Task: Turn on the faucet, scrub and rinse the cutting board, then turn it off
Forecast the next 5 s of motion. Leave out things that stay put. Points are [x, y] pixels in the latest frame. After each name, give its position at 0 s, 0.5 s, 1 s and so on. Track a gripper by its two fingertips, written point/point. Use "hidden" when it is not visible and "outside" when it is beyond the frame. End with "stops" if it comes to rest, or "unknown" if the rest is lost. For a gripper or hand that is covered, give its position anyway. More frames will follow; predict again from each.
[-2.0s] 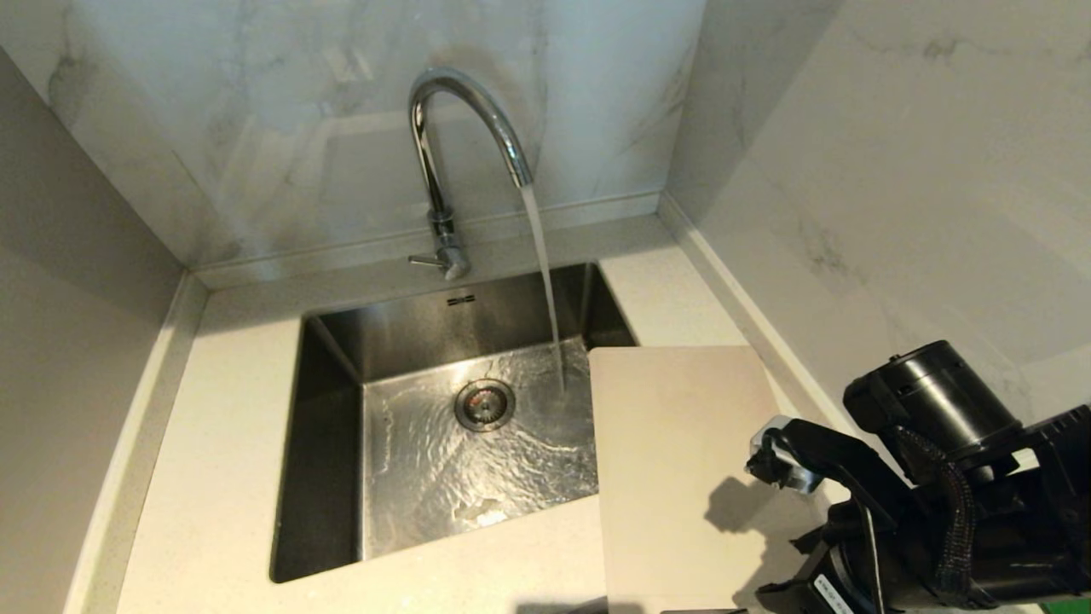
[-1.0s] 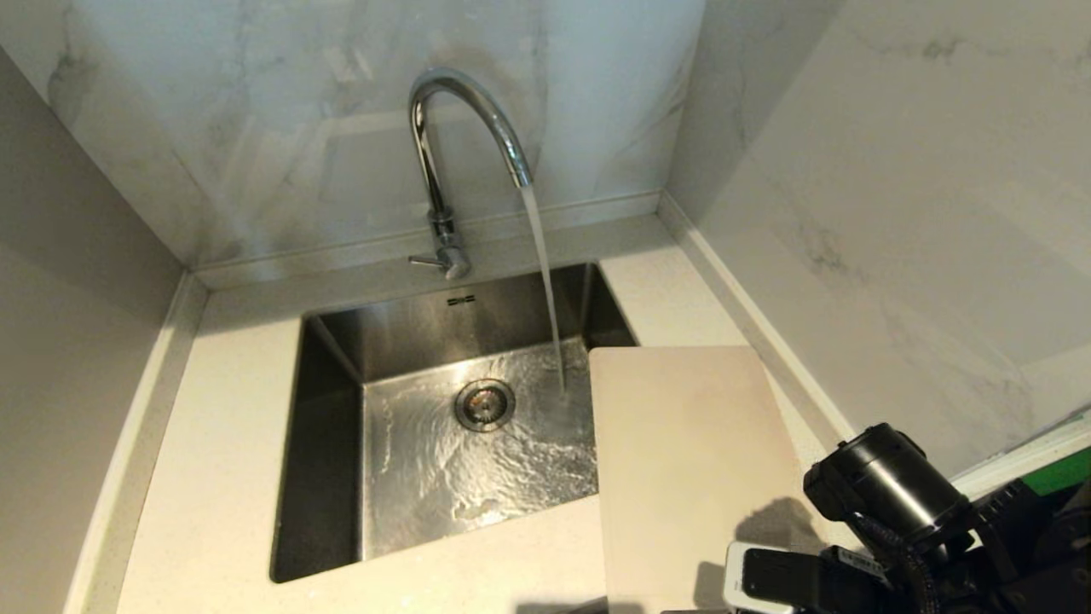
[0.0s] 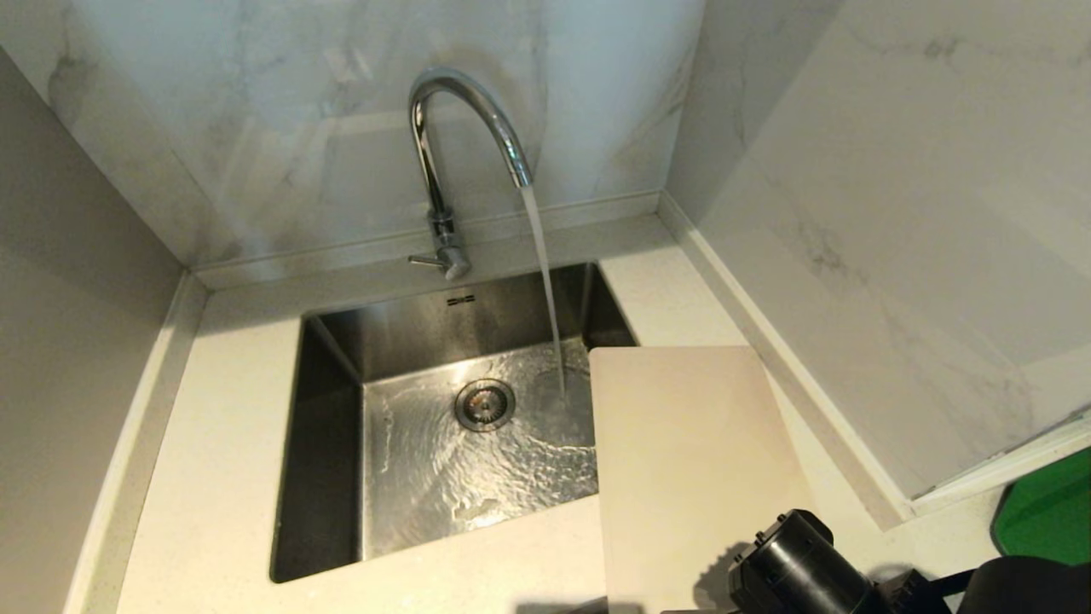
robot's right gripper: outside/[766, 612] outside outside outside outside outside outside outside outside outside outside

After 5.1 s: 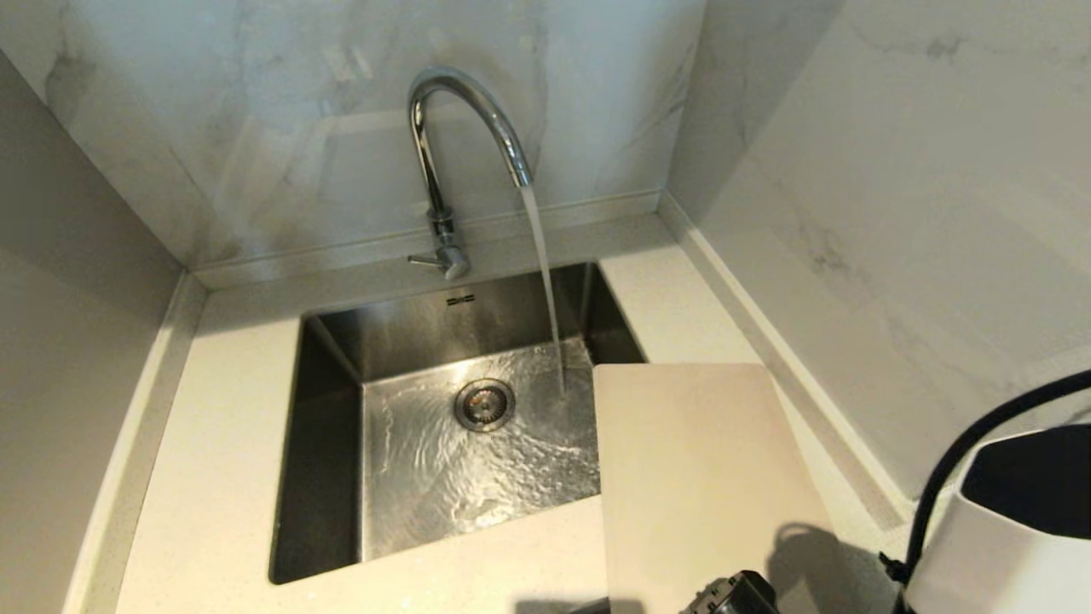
beige cutting board: [716, 515] [724, 508] [767, 508] [784, 495] [801, 483] [759, 490] [716, 498] [672, 502] [648, 488] [624, 470] [590, 450]
robot's right gripper: outside outside outside/[844, 599] [887, 594]/[878, 579] [878, 540]/[868, 529] [864, 524]/[856, 514] [811, 542]/[803, 532] [779, 539]/[771, 530] [753, 503]/[746, 495] [746, 501]/[738, 493] [700, 464]/[692, 459]

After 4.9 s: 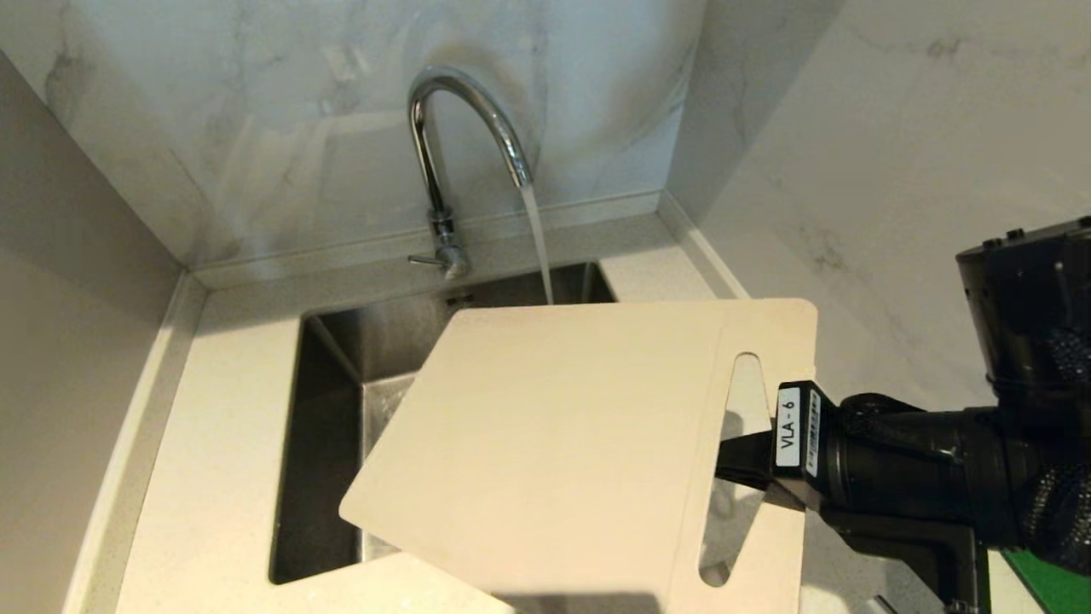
beige cutting board: [592, 452] [582, 439] [573, 426] [566, 398] [562, 392] [556, 392] [552, 395] [551, 400] [543, 390] [532, 372] [526, 366]
yellow and green sponge: hidden hidden hidden hidden hidden hidden [87, 282] [225, 257] [286, 254] [288, 249] [281, 241]
robot's left gripper: outside outside outside outside outside outside [87, 252]/[89, 252] [238, 244]/[239, 243] [294, 254]/[296, 254] [288, 244]/[290, 243] [281, 236]/[283, 235]
robot's right gripper: [705, 464]/[697, 457] [671, 464]/[663, 460] [668, 441]/[660, 439] [654, 377]/[646, 374] [649, 375]/[641, 373] [645, 372]/[638, 370] [640, 377]/[633, 375] [638, 381]/[631, 379] [630, 376]/[623, 374] [615, 364]/[608, 362] [604, 351]/[598, 348]

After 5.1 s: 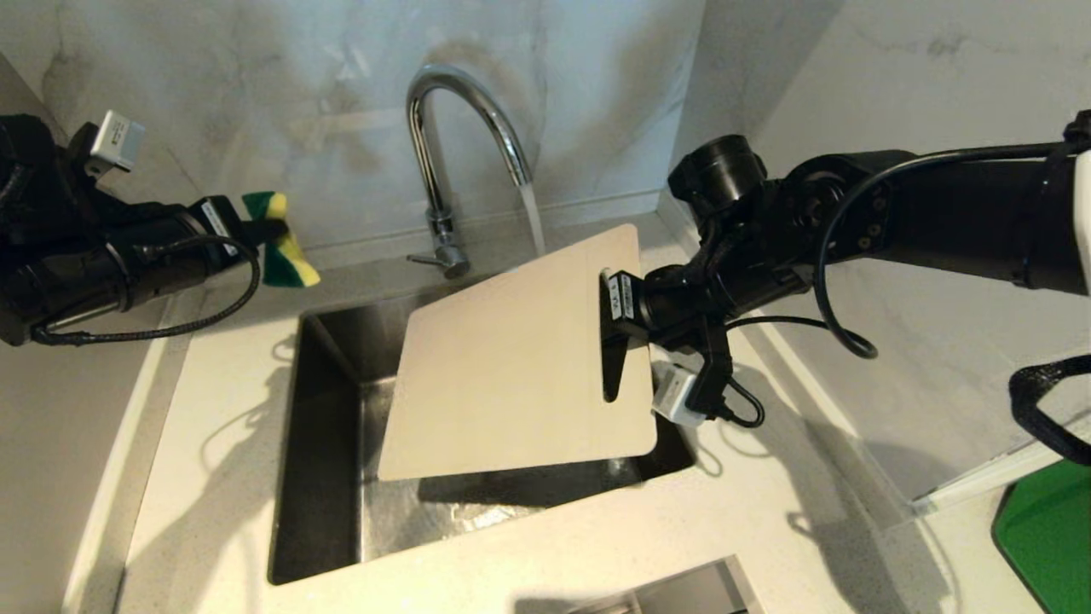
beige cutting board: [525, 365] [539, 363] [544, 359] [550, 356] [551, 356] [546, 363] [532, 356] [511, 353] [497, 351] stops
yellow and green sponge: [280, 241] [287, 244] [290, 247] [291, 247] [292, 247] [293, 247] [322, 262] [393, 277] [435, 256] [463, 255] [486, 273]
robot's left gripper: [280, 235]/[282, 234] [285, 236]/[286, 236] [290, 240]/[292, 240] [291, 240]/[293, 240] [291, 240]/[293, 239] [291, 240]/[292, 239] [311, 249]/[313, 249] [409, 290]/[410, 289] [435, 243]/[437, 242] [463, 233]/[464, 232] [490, 263]/[491, 262]
robot's right gripper: [603, 347]/[596, 344] [612, 348]/[605, 346] [618, 344]/[612, 341] [621, 341]/[615, 339] [621, 342]/[615, 339] [615, 353]/[609, 351] [609, 339]/[603, 336] [592, 335]/[584, 332] [582, 335]/[575, 332] stops

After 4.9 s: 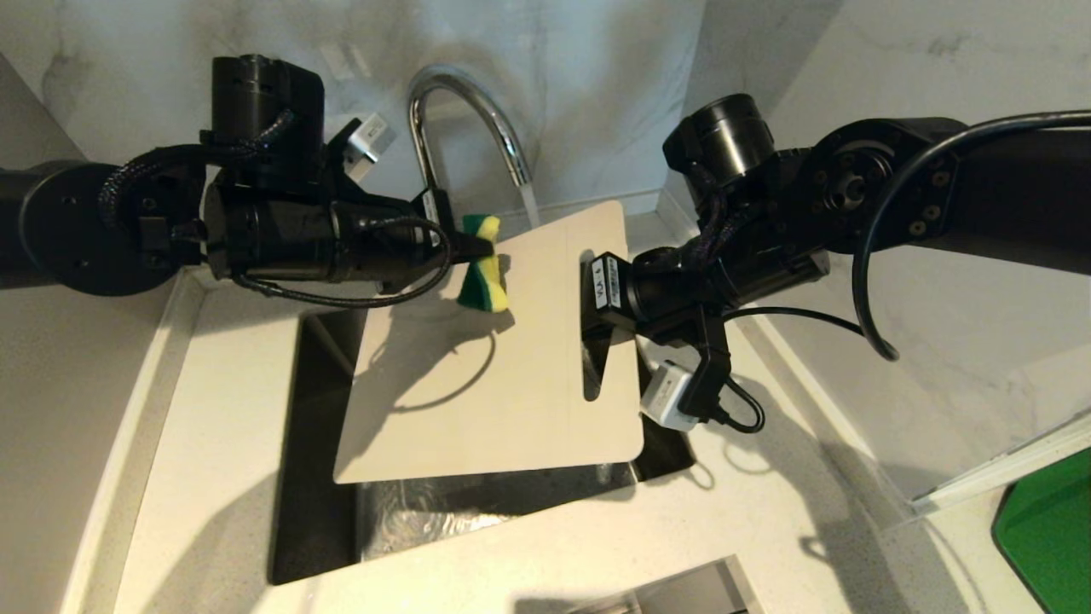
yellow and green sponge: [482, 264] [493, 295] [471, 312] [435, 339] [387, 372] [362, 365] [395, 298] [439, 298] [416, 310] [376, 324] [344, 332]
robot's left gripper: [484, 253]/[485, 252] [497, 286]/[498, 285] [471, 307]/[472, 306] [434, 331]/[435, 331] [382, 367]/[383, 366] [350, 371]/[352, 370] [401, 276]/[402, 275] [452, 281]/[453, 280] [419, 317]/[420, 315] [368, 329]/[368, 328] [343, 327]/[344, 326]

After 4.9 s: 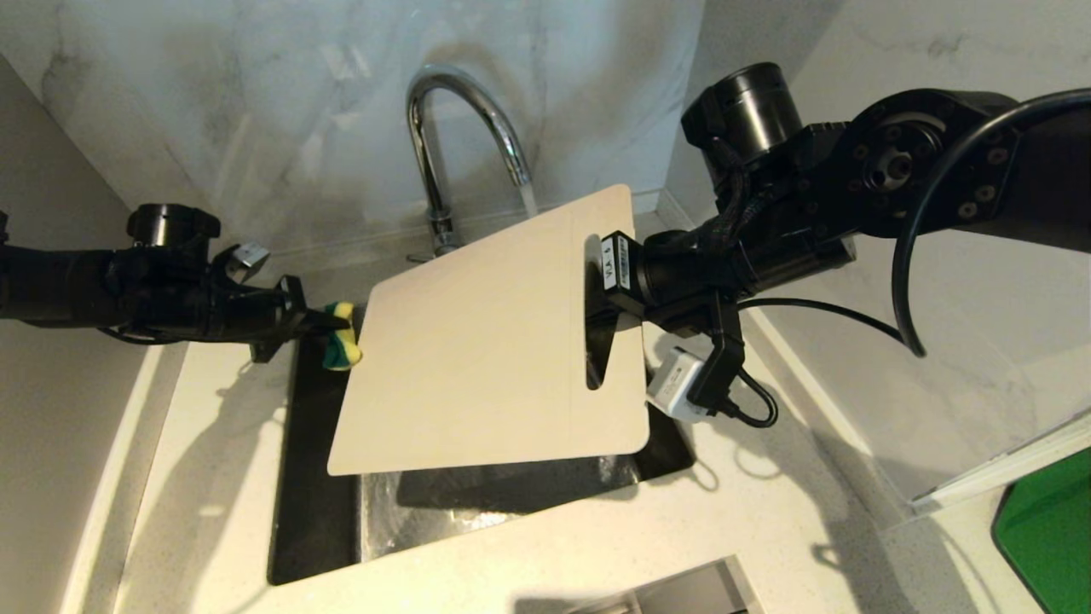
yellow and green sponge: [341, 336] [390, 314] [442, 339] [441, 381] [397, 399] [351, 411] [375, 375] [460, 395] [466, 411] [430, 425] [379, 435]
robot's left gripper: [342, 330]/[343, 328] [387, 284]/[388, 283] [459, 341]/[461, 340] [447, 371]/[448, 371] [394, 390]/[395, 389] [351, 405]/[352, 404] [377, 365]/[378, 364] [473, 380]/[475, 379] [473, 400]/[475, 399] [435, 412]/[436, 411] [372, 430]/[373, 430]

